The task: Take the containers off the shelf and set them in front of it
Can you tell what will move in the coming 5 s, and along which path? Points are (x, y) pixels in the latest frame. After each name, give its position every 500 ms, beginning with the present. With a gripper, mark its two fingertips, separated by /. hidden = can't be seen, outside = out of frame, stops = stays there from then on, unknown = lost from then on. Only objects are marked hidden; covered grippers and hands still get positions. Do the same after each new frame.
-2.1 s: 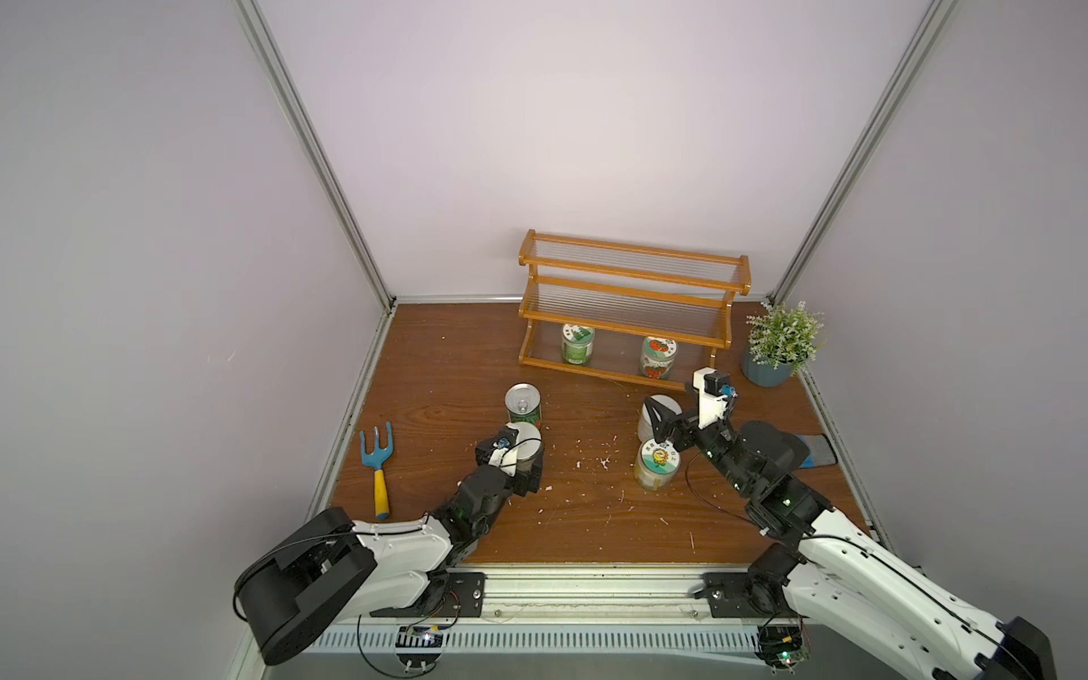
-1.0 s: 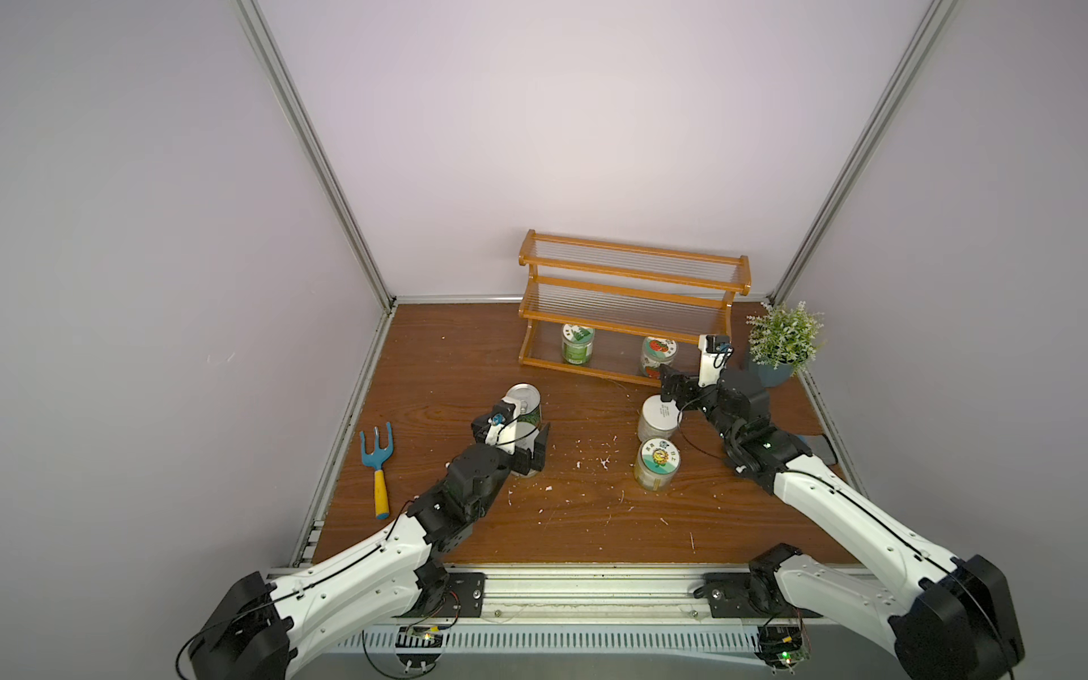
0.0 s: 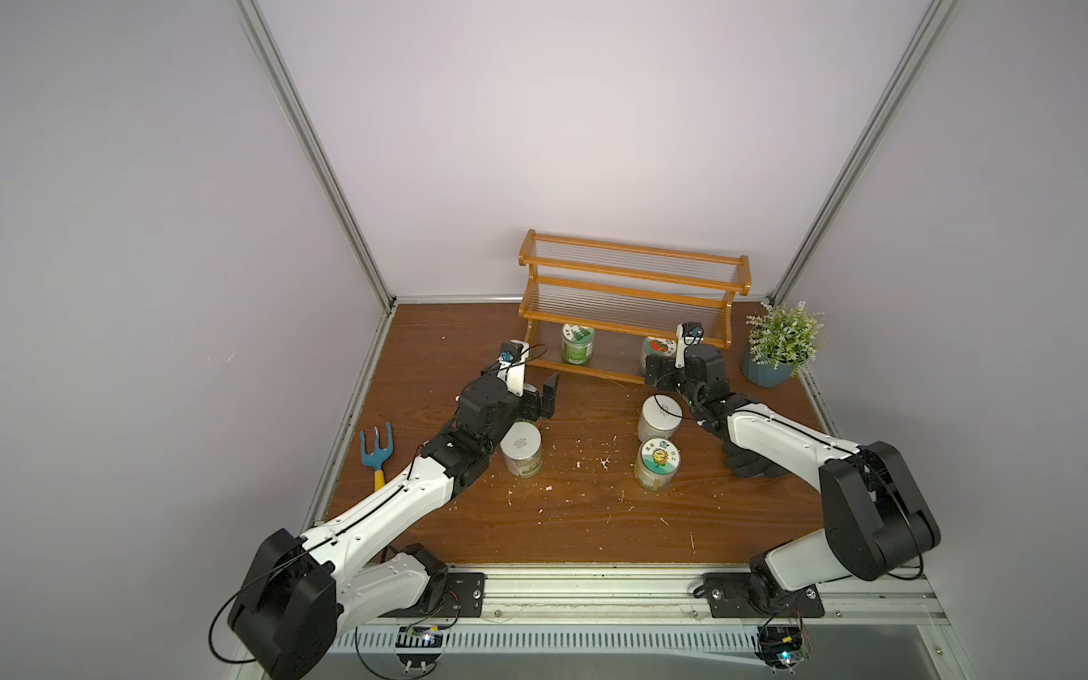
tomato-label container: (658, 355) (658, 355) (658, 355) (658, 355) hidden hidden hidden hidden (636, 355) (617, 369) (611, 408)
robot's right gripper: (647, 356)/(686, 359) (646, 359)/(684, 362) (641, 355)/(679, 357) (640, 347)/(679, 350) (640, 338)/(678, 341) (641, 346)/(676, 349) (643, 346)/(675, 348) (634, 344)/(666, 345) (617, 344)/(648, 343) (599, 364)/(630, 358) (598, 413)/(628, 397)

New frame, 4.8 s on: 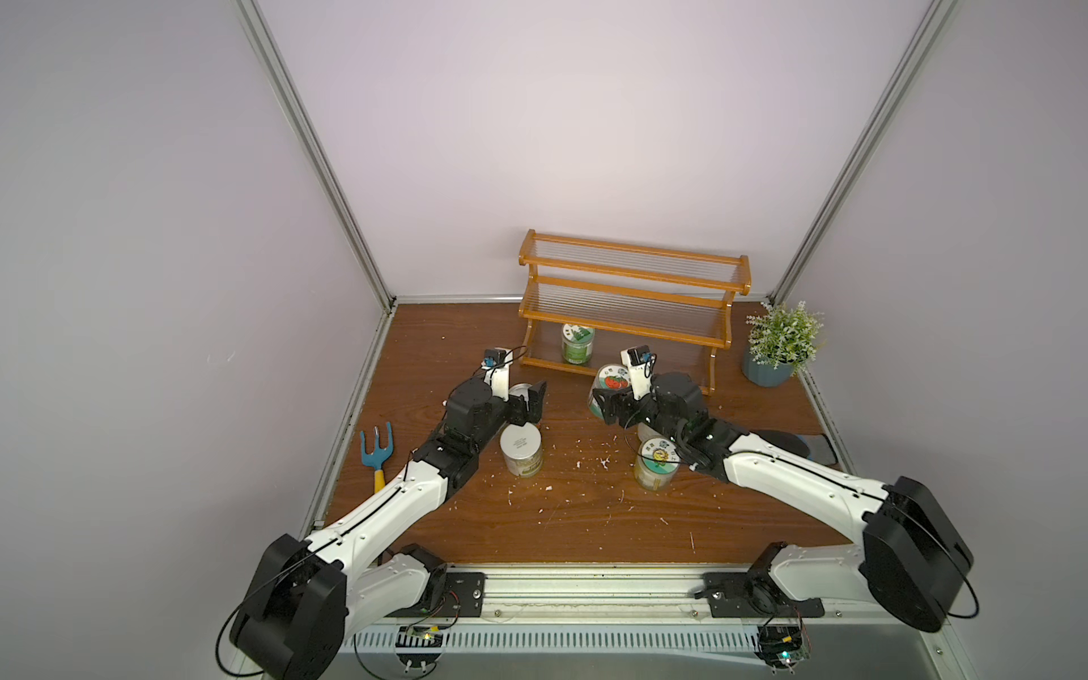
tomato-label container: (610, 391) (612, 443) (626, 480) (639, 488) (639, 486) (637, 486) (643, 507) (655, 497) stops
robot's left gripper: (504, 374)/(544, 383) (503, 376)/(543, 385) (502, 377)/(543, 386) (502, 373)/(543, 382) (502, 373)/(543, 381) (503, 373)/(543, 382) (503, 373)/(543, 382) (503, 373)/(544, 382) (504, 373)/(545, 382) (505, 373)/(545, 382) (522, 358)/(562, 370)
robot's right gripper: (595, 390)/(626, 378) (598, 455)/(624, 430) (607, 495)/(632, 466) (623, 493)/(652, 469) (623, 493)/(654, 472) (619, 495)/(651, 476) (623, 517)/(655, 495) (639, 500)/(673, 484) (645, 503)/(681, 490) (641, 502)/(684, 488) (631, 489)/(674, 475)

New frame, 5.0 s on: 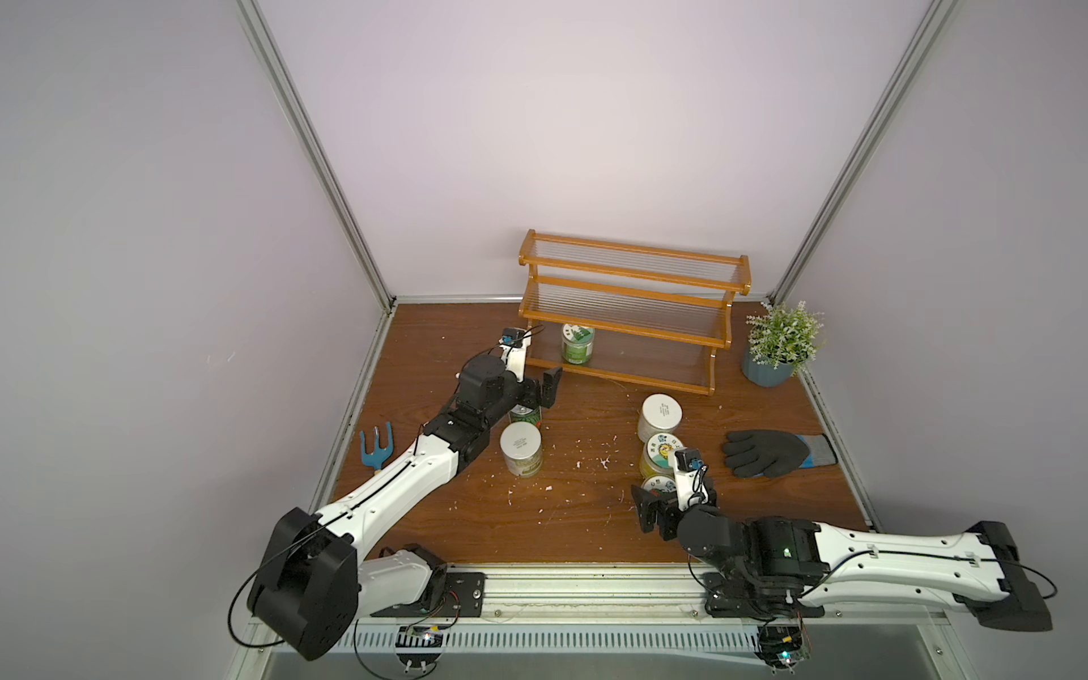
robot's left gripper: (522, 358)/(562, 370) (558, 349)/(595, 361) (563, 349)/(598, 360) (564, 341)/(599, 350) (564, 339)/(599, 347) (568, 333)/(598, 339) (570, 333)/(598, 338) (562, 345)/(590, 352) stops
robot's right gripper: (631, 489)/(674, 475) (640, 459)/(686, 447) (646, 428)/(691, 422) (649, 422)/(693, 416) (649, 426)/(693, 419) (650, 429)/(694, 422) stops

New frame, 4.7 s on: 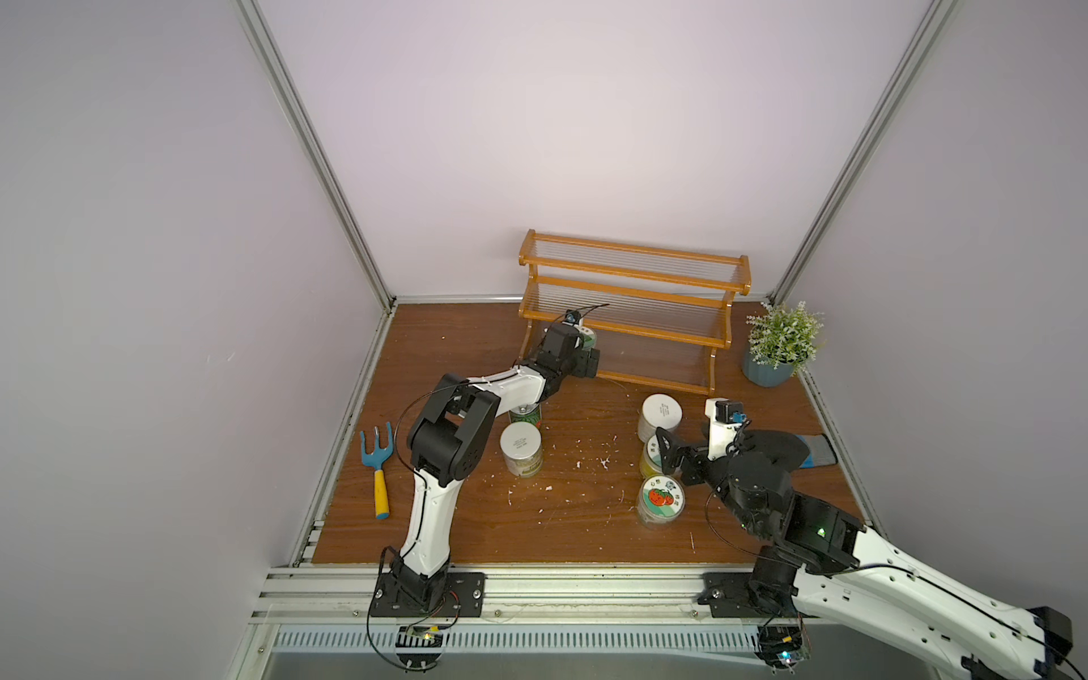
green leaf-label container: (580, 348) (579, 348) (578, 348) (580, 350) (578, 365) (577, 401) (573, 450) (551, 470) (538, 486) stops
robot's left gripper: (562, 345)/(597, 353) (567, 342)/(595, 348) (565, 347)/(593, 353) (565, 346)/(594, 354) (564, 357)/(595, 368) (561, 395)/(592, 413) (555, 443)/(585, 465) (536, 473)/(568, 492) (515, 487)/(547, 501) stops

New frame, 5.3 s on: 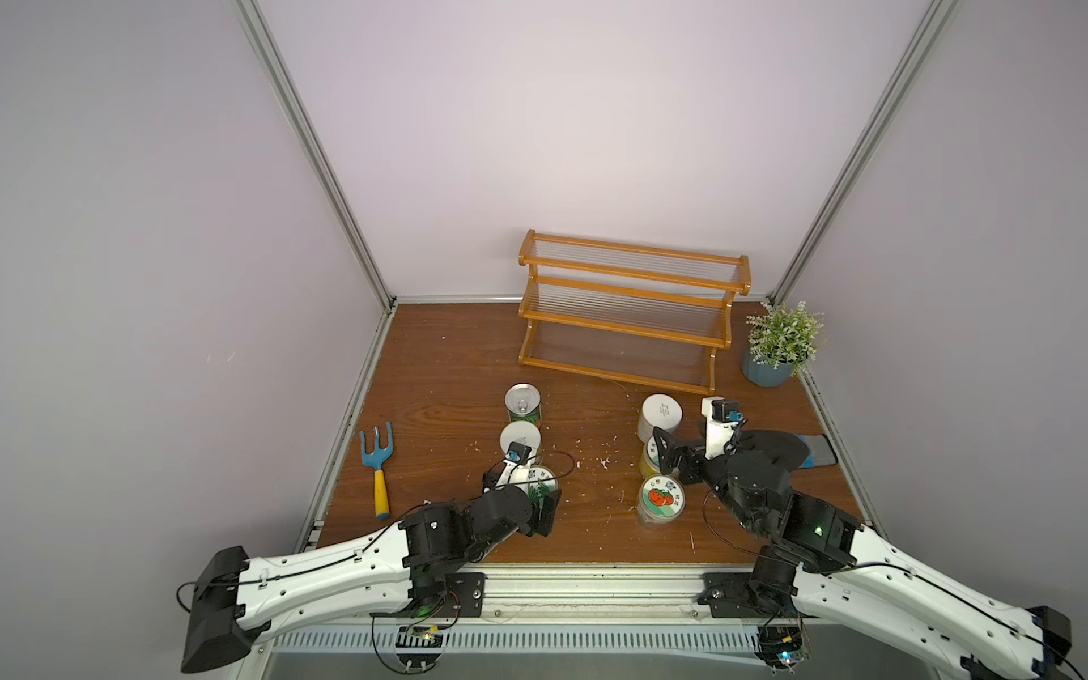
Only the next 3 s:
robot's left gripper: (517, 475)/(559, 493) (524, 436)/(570, 457) (495, 357)/(541, 366) (457, 355)/(501, 358) (423, 376)/(466, 373) (422, 394)/(464, 390) (418, 397)/(460, 391)
robot's right gripper: (653, 429)/(696, 422) (661, 408)/(705, 404) (689, 380)/(733, 383) (707, 393)/(752, 398) stops

